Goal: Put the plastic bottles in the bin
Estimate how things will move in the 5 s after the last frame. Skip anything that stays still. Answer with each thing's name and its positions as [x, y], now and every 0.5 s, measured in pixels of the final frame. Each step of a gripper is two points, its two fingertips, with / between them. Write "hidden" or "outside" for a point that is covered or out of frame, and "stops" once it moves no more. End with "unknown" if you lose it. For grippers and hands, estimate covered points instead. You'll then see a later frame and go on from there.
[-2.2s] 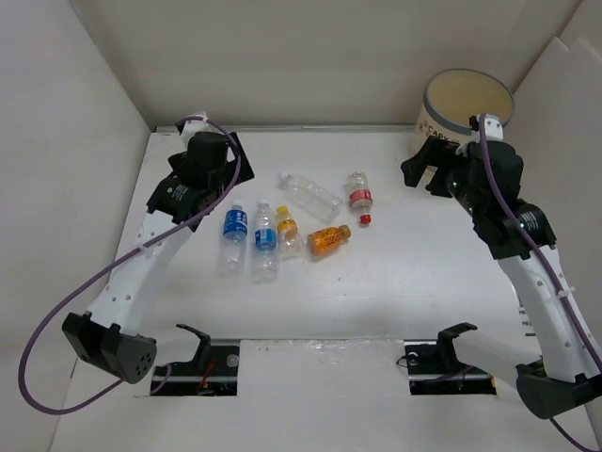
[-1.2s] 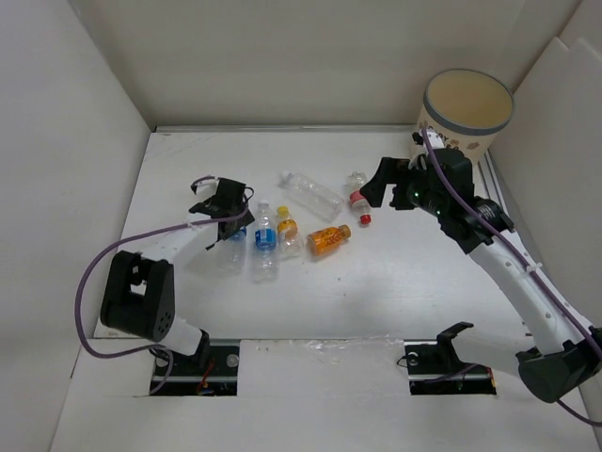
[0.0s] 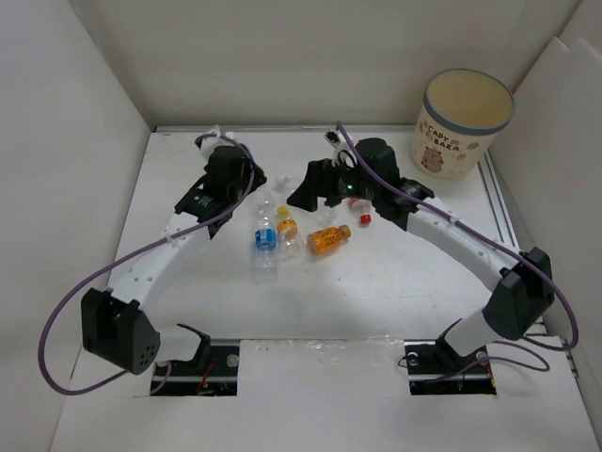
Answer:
clear bottle with dark blue label: hidden [272, 143] [298, 131] [372, 97] [462, 61] [483, 64] [483, 58] hidden hidden hidden hidden
clear bottle with light blue label: [265, 242] [265, 242] [265, 242] [265, 242] [265, 242] [265, 242] [265, 242] [265, 242] [265, 242] [265, 242] [259, 229]
robot's left gripper: [244, 179]/[258, 171] [284, 149]/[297, 145] [283, 146]/[308, 141] [241, 110]/[272, 94] [248, 174]/[280, 163] [248, 190]/[279, 180] [248, 190]/[279, 180] [244, 197]/[276, 185] [248, 230]/[278, 217] [247, 234]/[276, 221] [248, 231]/[259, 224]
robot's right gripper: [288, 200]/[308, 192] [271, 180]/[282, 171] [276, 177]/[281, 172] [360, 106]/[370, 110] [433, 90]/[445, 99] [455, 85]/[467, 94] [457, 73]/[469, 82] [452, 76]/[476, 93] [409, 94]/[439, 106] [364, 147]/[392, 152] [339, 163]/[367, 161]

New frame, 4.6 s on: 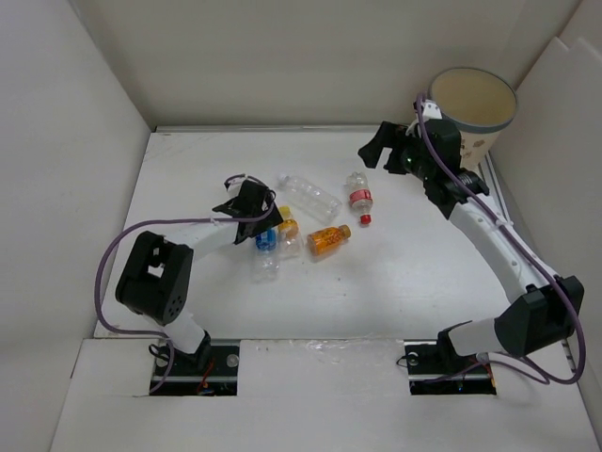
clear bottle with light blue label: [265, 242] [257, 225] [261, 196] [272, 174] [376, 97] [478, 52] [477, 92] hidden hidden hidden [460, 119]
small bottle with yellow cap: [288, 233] [286, 233] [284, 234] [285, 234] [287, 234] [285, 233] [285, 233] [285, 233] [284, 233] [282, 233] [276, 194]
robot's left gripper: [247, 234]/[275, 221] [244, 229]/[256, 222] [251, 172]/[264, 165] [267, 161]/[279, 155] [248, 133]/[275, 116] [248, 157]/[278, 144] [252, 171]/[282, 157] [263, 205]/[292, 196] [271, 217]/[300, 209] [276, 227]/[291, 223] [269, 192]/[284, 186]
robot's right gripper: [360, 151]/[388, 154] [326, 173]/[350, 168] [271, 228]/[284, 216] [261, 208]/[268, 199] [332, 119]/[344, 120] [462, 40]/[483, 51] [471, 68]/[498, 85] [417, 86]/[450, 98] [384, 137]/[415, 145] [387, 138]/[418, 143] [330, 187]/[348, 181]

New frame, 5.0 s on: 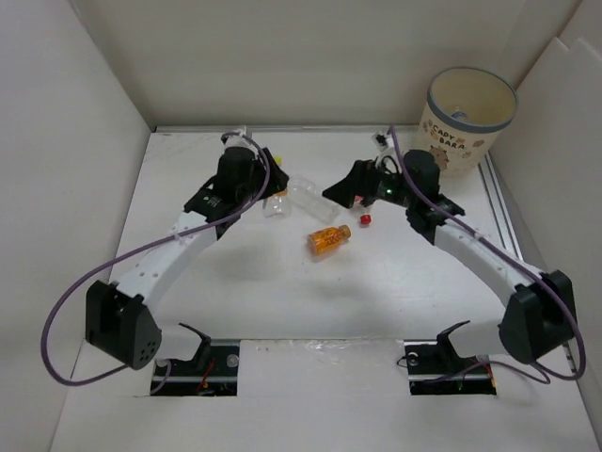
small bottle with yellow cap: [276, 189] [308, 165] [331, 134] [425, 103] [474, 102] [459, 112] hidden hidden [453, 114] stops
clear unlabelled bottle: [311, 196] [311, 196] [311, 196] [311, 196] [311, 196] [311, 196] [311, 196] [308, 195] [308, 172] [317, 163] [386, 114]
robot's left gripper: [270, 183]/[285, 177] [305, 157]/[317, 157] [285, 147]/[309, 142] [253, 143]/[283, 128] [263, 161]/[293, 148] [277, 171]/[304, 154] [293, 188]/[315, 166] [299, 197]/[308, 188] [293, 177]/[304, 169] [321, 161]/[330, 157] [300, 148]/[325, 137]
robot's right gripper: [323, 192]/[340, 186] [291, 189]/[293, 178] [297, 173]/[299, 168] [438, 49]/[453, 59] [464, 87]/[484, 104] [464, 75]/[491, 94] [414, 113]/[441, 127] [399, 111]/[427, 120] [343, 163]/[367, 156] [312, 181]/[334, 172] [338, 148]/[351, 146]

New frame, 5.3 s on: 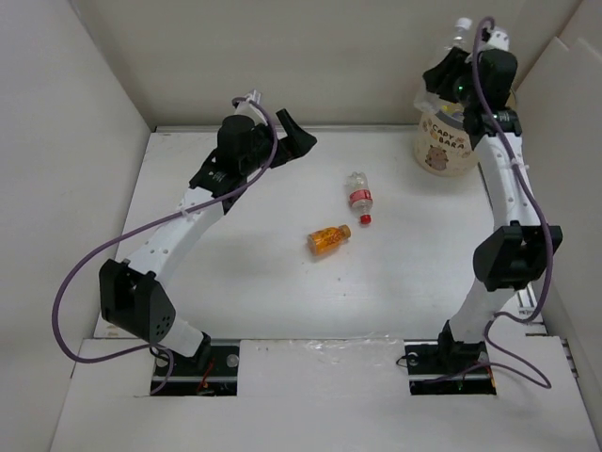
clear unlabelled bottle: [442, 68] [468, 79] [462, 98] stops
bottle with red label and cap: [359, 197] [359, 197] [359, 197] [359, 197] [359, 197] [355, 196] [348, 189] [345, 161] [338, 170] [338, 164] [352, 151]
robot's left gripper: [288, 149]/[315, 139] [287, 154]/[317, 148] [327, 140]/[357, 136] [343, 182]/[372, 178] [338, 189]/[365, 181] [342, 187]/[358, 181] [335, 171]/[352, 167] [336, 144]/[355, 140] [330, 152]/[349, 148] [328, 137]/[360, 129] [322, 118]/[354, 106]
robot's right gripper: [424, 74]/[440, 79] [468, 65]/[495, 83] [473, 69]/[501, 91] [445, 119]/[474, 137] [449, 124]/[478, 138] [429, 140]/[457, 152] [379, 179]/[402, 179] [341, 184]/[360, 176] [330, 174]/[343, 168] [329, 168]/[340, 163] [339, 160]/[350, 158]

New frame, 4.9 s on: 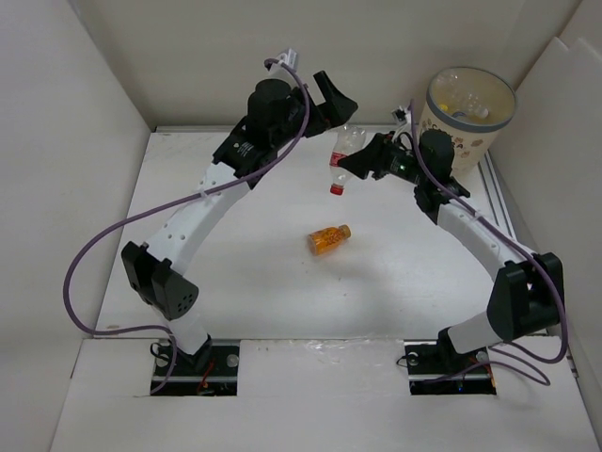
bottle with red label and cap: [345, 157] [415, 102] [487, 81] [456, 104] [450, 101] stops
orange bottle: [328, 239] [328, 239] [328, 239] [328, 239] [328, 239] [327, 239] [340, 214] [354, 187] [373, 163] [384, 143] [455, 81]
robot's left gripper: [325, 116]/[356, 104] [305, 142]/[338, 133] [310, 153]/[344, 157] [310, 160]/[342, 170] [311, 213]/[337, 230] [310, 231]/[336, 247] [314, 243]/[330, 252] [333, 209]/[350, 217] [365, 174]/[380, 184] [352, 157]/[381, 171] [311, 176]/[343, 187]
robot's right gripper: [338, 161]/[349, 158] [422, 82]/[438, 88] [483, 65]/[499, 80] [481, 67]/[506, 90] [428, 134]/[456, 151] [419, 143]/[448, 157] [426, 139]/[456, 150] [391, 152]/[411, 158] [364, 155]/[375, 155] [363, 141]/[372, 142] [462, 61]/[473, 75]

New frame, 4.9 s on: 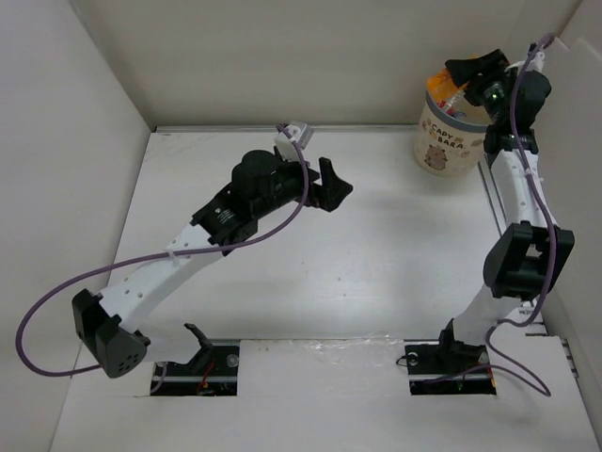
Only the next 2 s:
orange bottle: [451, 80] [469, 88] [443, 105] stops
robot's left gripper: [320, 174]/[351, 186] [292, 187]/[326, 194] [262, 173]/[301, 170] [228, 159]/[270, 152] [166, 204]/[207, 191]
robot's right gripper: [447, 62]/[458, 74] [479, 49]/[497, 71] [455, 63]/[481, 84] [436, 138]/[473, 147] [421, 192]/[458, 192]

